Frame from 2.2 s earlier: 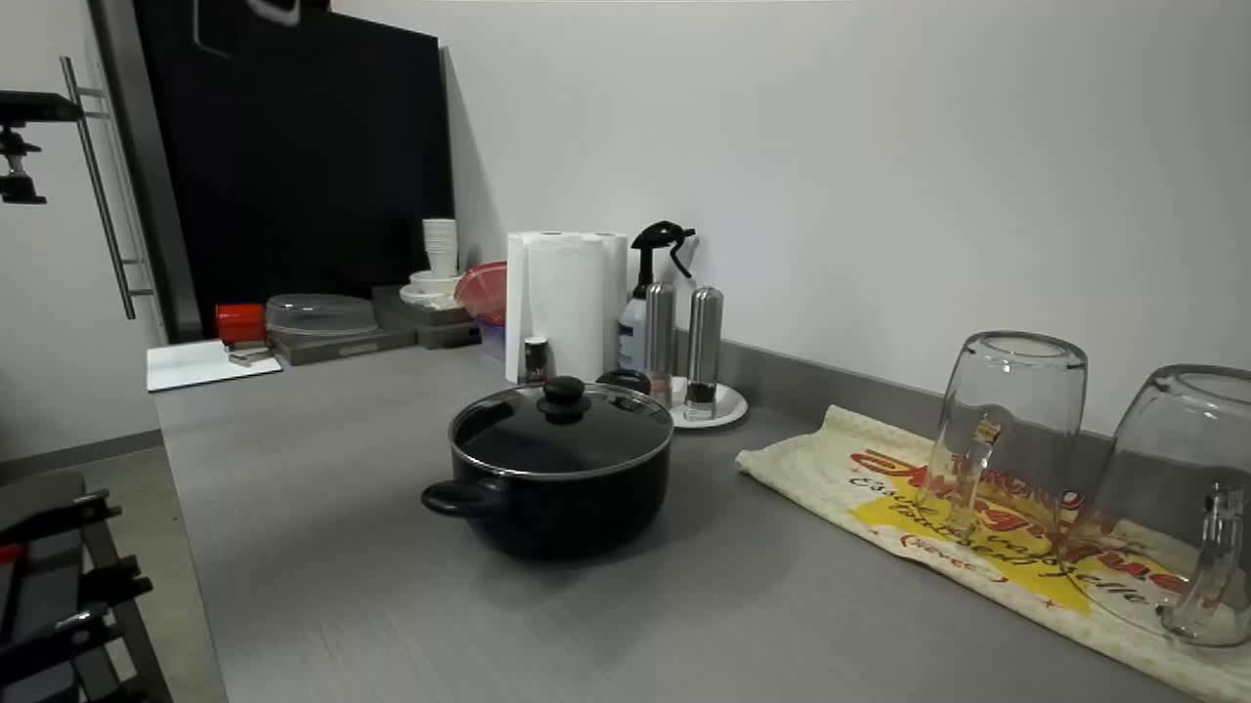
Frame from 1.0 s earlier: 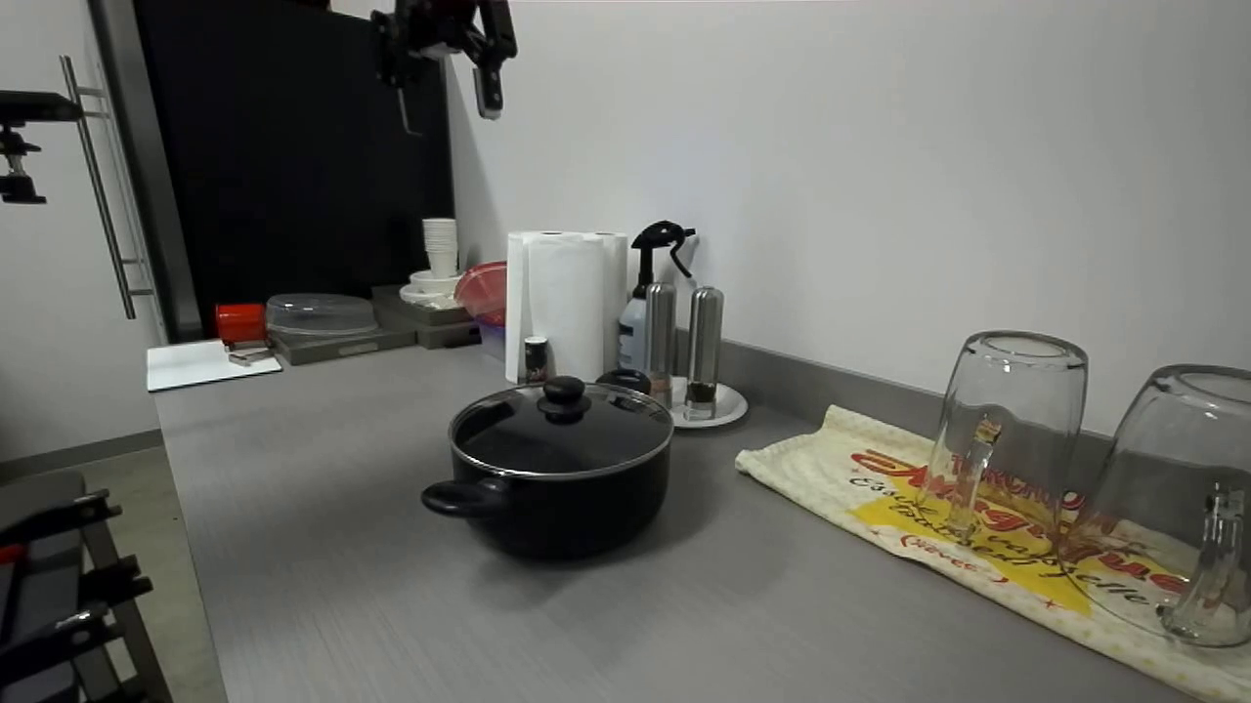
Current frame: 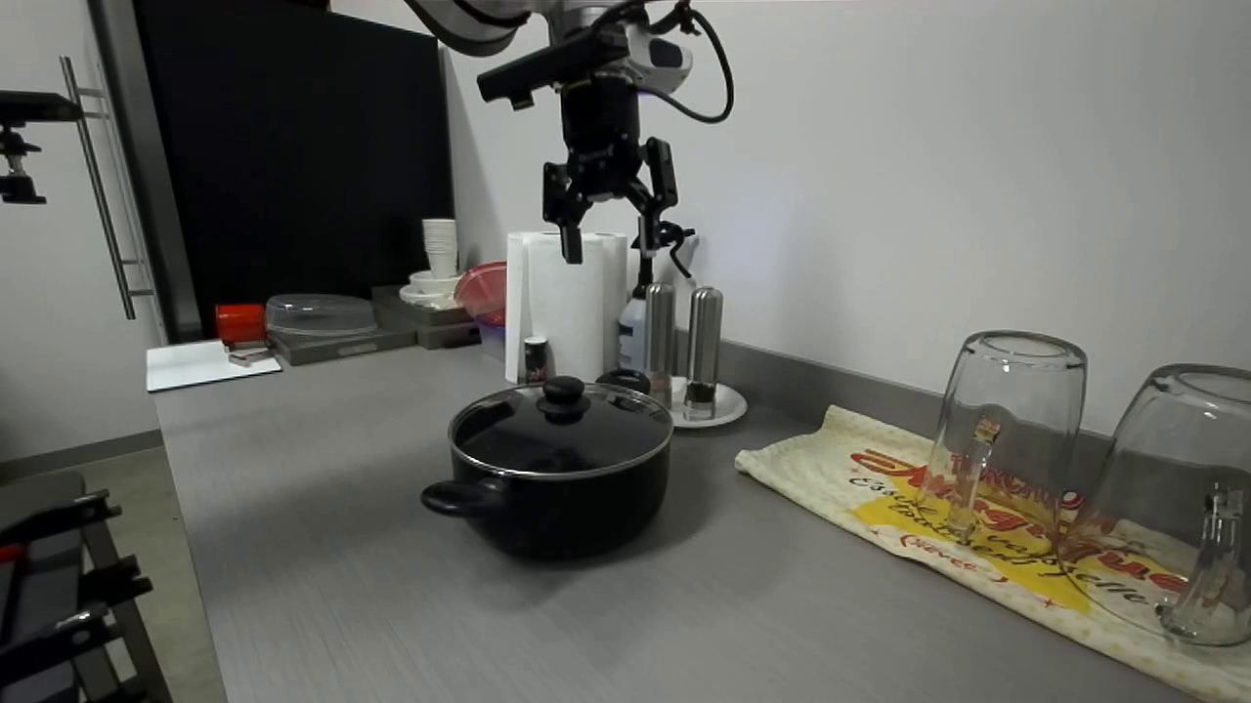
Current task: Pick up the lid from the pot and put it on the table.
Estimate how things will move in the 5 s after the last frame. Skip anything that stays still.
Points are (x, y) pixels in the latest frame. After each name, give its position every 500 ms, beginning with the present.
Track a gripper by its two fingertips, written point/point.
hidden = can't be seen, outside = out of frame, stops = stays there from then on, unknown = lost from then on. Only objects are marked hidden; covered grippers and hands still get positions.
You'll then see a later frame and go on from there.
glass lid with black knob: (561, 426) (561, 426) (561, 426) (561, 426) (561, 426) (561, 426) (561, 426) (561, 425) (563, 415) (566, 405) (563, 359)
gripper: (649, 261)/(579, 269) (624, 309)/(557, 308) (602, 329)/(541, 323) (596, 354)/(537, 346) (598, 369)/(546, 358) (592, 379)/(543, 366) (590, 384)/(543, 371) (584, 396)/(538, 382) (569, 406)/(542, 397) (568, 403)/(544, 395) (593, 329)/(566, 325)

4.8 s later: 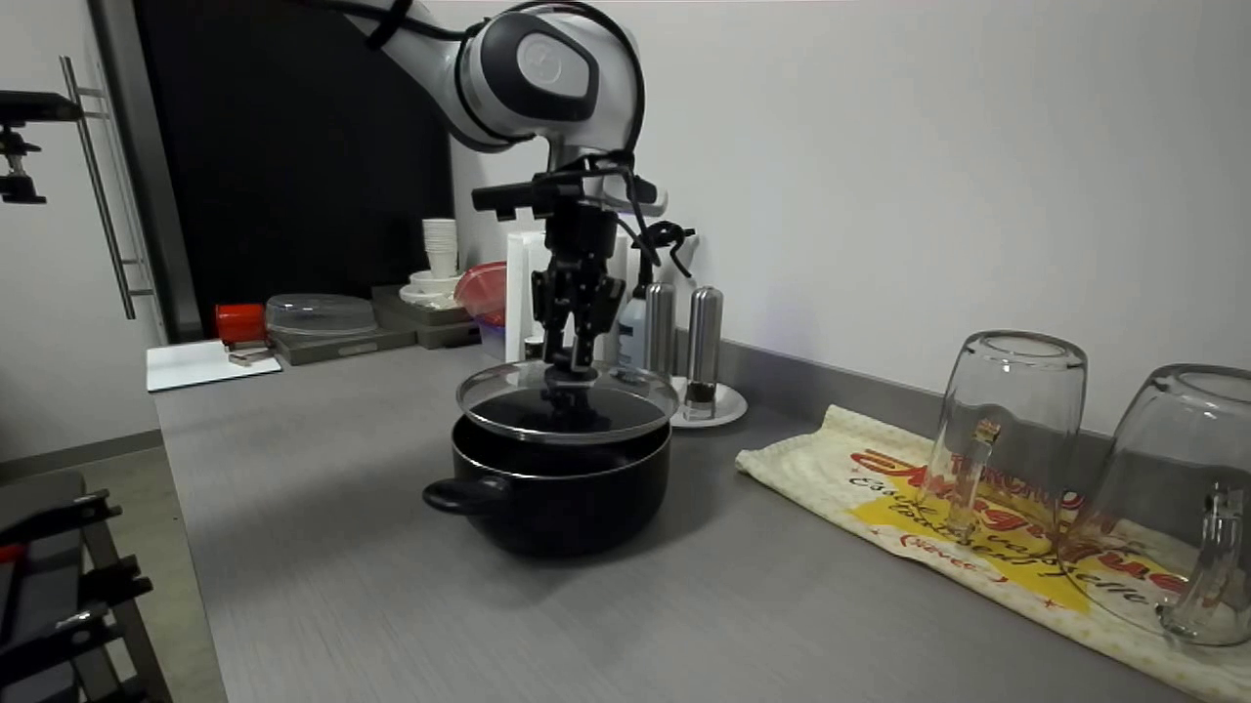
glass lid with black knob: (567, 398) (558, 299) (482, 257) (415, 279) (376, 325) (337, 371) (318, 396) (309, 416) (324, 432) stops
gripper: (579, 373)/(554, 367) (589, 262)/(560, 262) (499, 229)/(470, 227) (415, 260)/(386, 257) (369, 327)/(338, 328) (346, 358)/(314, 362) (337, 371)/(305, 375) (329, 392)/(297, 394) (339, 411)/(308, 413) stops

